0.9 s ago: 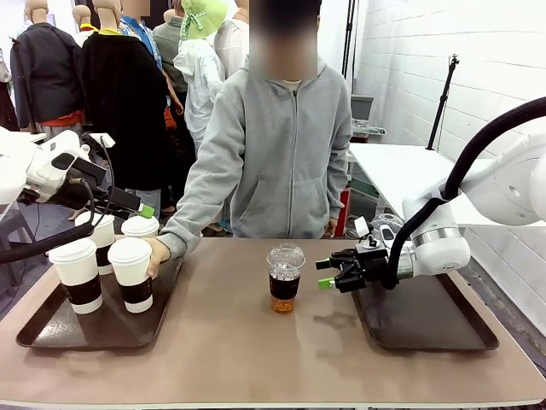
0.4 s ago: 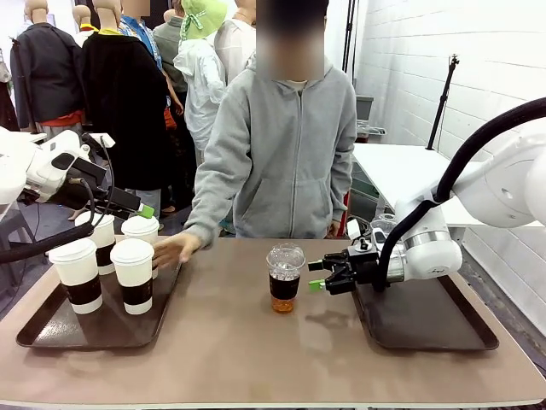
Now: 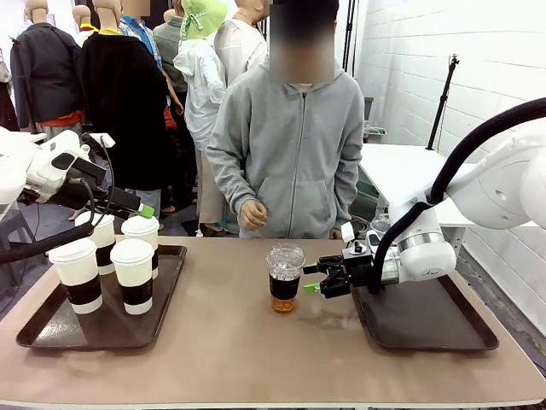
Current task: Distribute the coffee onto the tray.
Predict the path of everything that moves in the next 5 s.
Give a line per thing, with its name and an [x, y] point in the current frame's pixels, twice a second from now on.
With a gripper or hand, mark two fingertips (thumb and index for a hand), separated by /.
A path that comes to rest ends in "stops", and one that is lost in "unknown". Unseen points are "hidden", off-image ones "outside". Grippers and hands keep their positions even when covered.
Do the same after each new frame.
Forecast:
clear iced coffee cup: [285, 278] [285, 278] [285, 278] [285, 278] [285, 278] [285, 278] [284, 278] [282, 279] [292, 272] [332, 266] [357, 274]
hand on the left: [265, 214]/[264, 225] [264, 211]/[261, 219] [251, 217]/[247, 222] [235, 229]/[231, 233] [224, 238]/[219, 242] [218, 242]/[212, 247] outside outside outside outside outside
robot's right gripper: [303, 271]/[304, 289] [300, 274]/[301, 292] [295, 273]/[296, 291] [289, 272]/[290, 291] [282, 272]/[284, 290] [279, 276]/[281, 291] [279, 276]/[281, 291] [278, 278]/[279, 289] [286, 272]/[289, 282] [323, 268]/[327, 278] [360, 269]/[364, 280]

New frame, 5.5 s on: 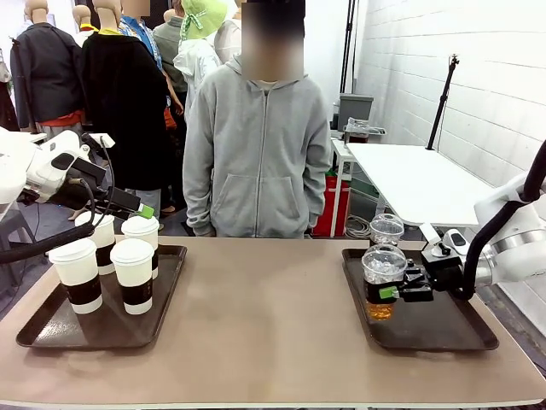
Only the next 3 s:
clear iced coffee cup: [383, 282] [391, 285] [395, 285] [397, 285] stops
robot's right gripper: [375, 282]/[380, 294] [385, 286]/[390, 297] [386, 284]/[392, 296] [389, 285]/[398, 300] [394, 285]/[406, 303] [407, 287]/[419, 306] [417, 288]/[427, 306]

